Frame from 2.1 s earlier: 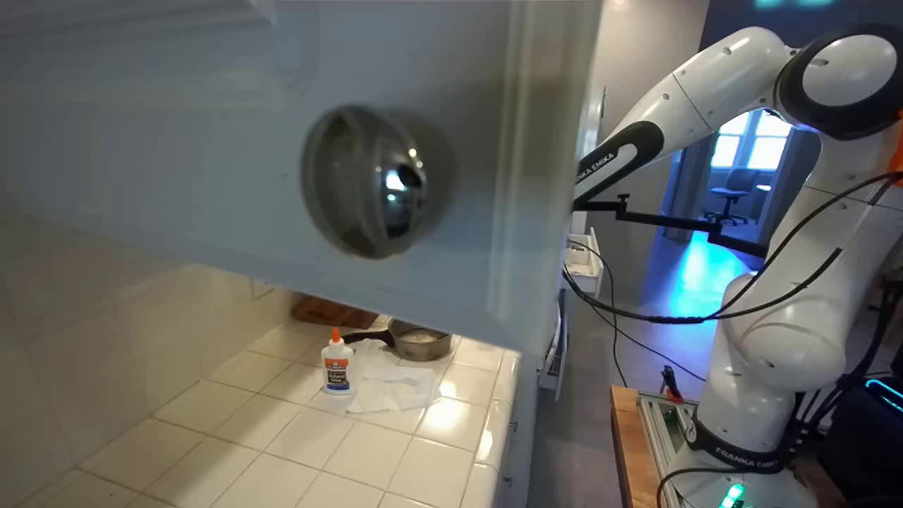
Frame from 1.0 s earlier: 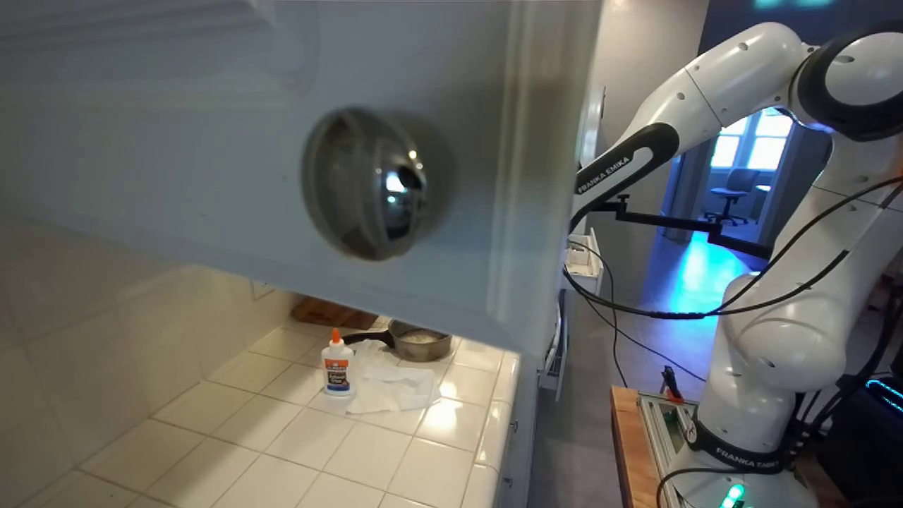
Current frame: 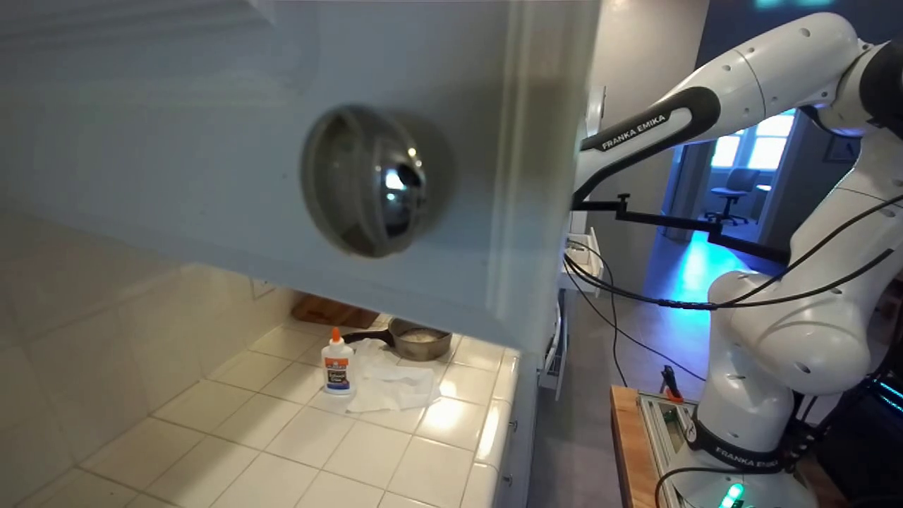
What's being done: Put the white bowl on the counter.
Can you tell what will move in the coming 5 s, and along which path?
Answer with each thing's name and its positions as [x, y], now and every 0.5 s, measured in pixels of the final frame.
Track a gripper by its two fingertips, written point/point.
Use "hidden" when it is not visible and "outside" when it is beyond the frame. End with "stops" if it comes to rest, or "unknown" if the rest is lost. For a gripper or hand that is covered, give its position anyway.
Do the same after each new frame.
black robot gripper: [420, 234]/[460, 240] [417, 222]/[457, 228] [414, 208]/[454, 213] [410, 177]/[450, 183] [406, 148]/[445, 154] [402, 116]/[442, 122] [397, 93]/[436, 98] [389, 80]/[429, 86] [384, 72]/[423, 78] [381, 57]/[421, 63] [379, 53]/[419, 59]

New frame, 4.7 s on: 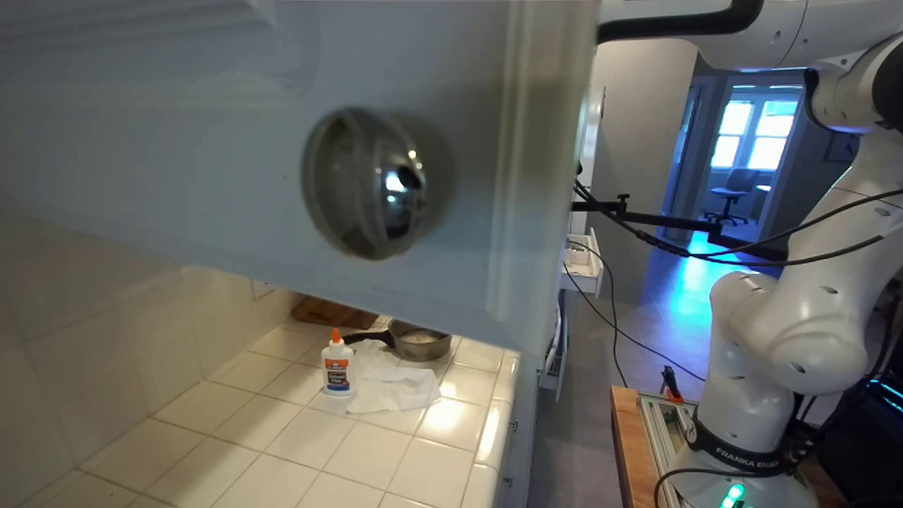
black robot gripper: [381, 55]/[420, 61] [378, 52]/[418, 58] [373, 46]/[413, 52] [368, 39]/[407, 45] [362, 42]/[401, 47] [356, 46]/[395, 52] [351, 49]/[391, 54] [347, 51]/[386, 57] [339, 53]/[379, 59] [329, 54]/[368, 59] [314, 57]/[353, 63]

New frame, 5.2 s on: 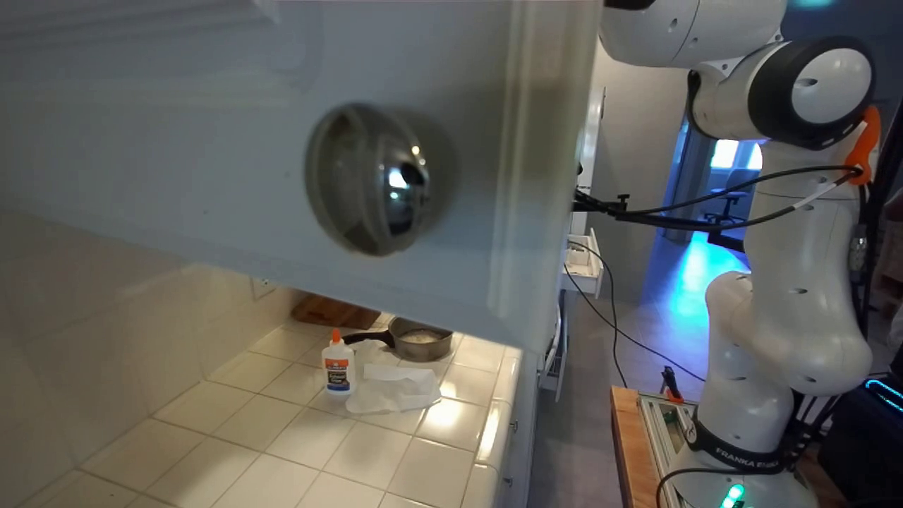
black robot gripper: [308, 59]/[347, 65] [301, 64]/[336, 69] [311, 65]/[323, 67] [312, 63]/[321, 65] [316, 61]/[322, 63] [340, 58]/[346, 60] [367, 72]/[372, 73] [380, 105]/[385, 106] [387, 162]/[392, 164] [387, 217]/[393, 219] [388, 272]/[394, 274]

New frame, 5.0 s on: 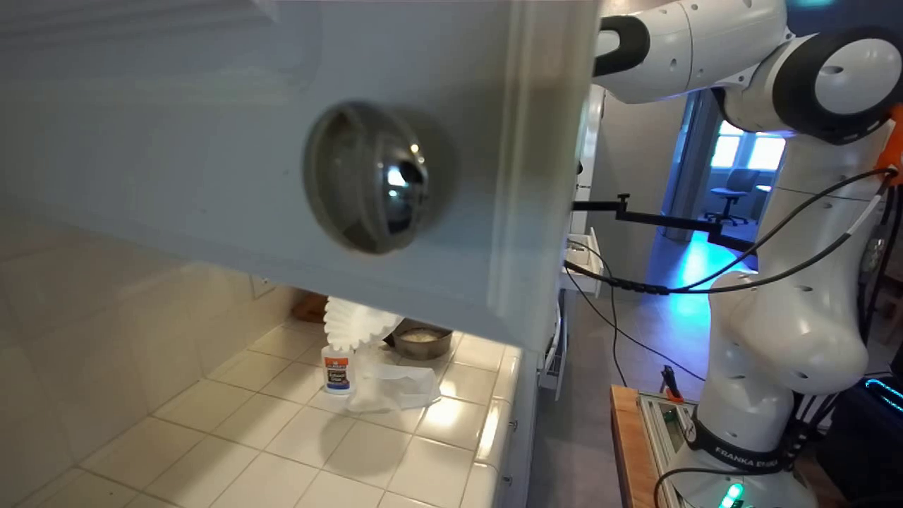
white fluted bowl: [367, 306] [362, 330] [354, 354] [347, 378] [341, 390] [338, 399] [338, 406] [342, 408] [348, 406] [355, 405] [358, 404]
black robot gripper: [388, 272]/[394, 274] [383, 298]/[389, 299] [372, 322]/[380, 323] [365, 344]/[372, 346] [359, 357]/[365, 358] [357, 366]/[363, 368] [357, 373]/[363, 375] [358, 375]/[365, 377] [356, 373]/[373, 368] [352, 371]/[383, 357] [351, 368]/[391, 349]

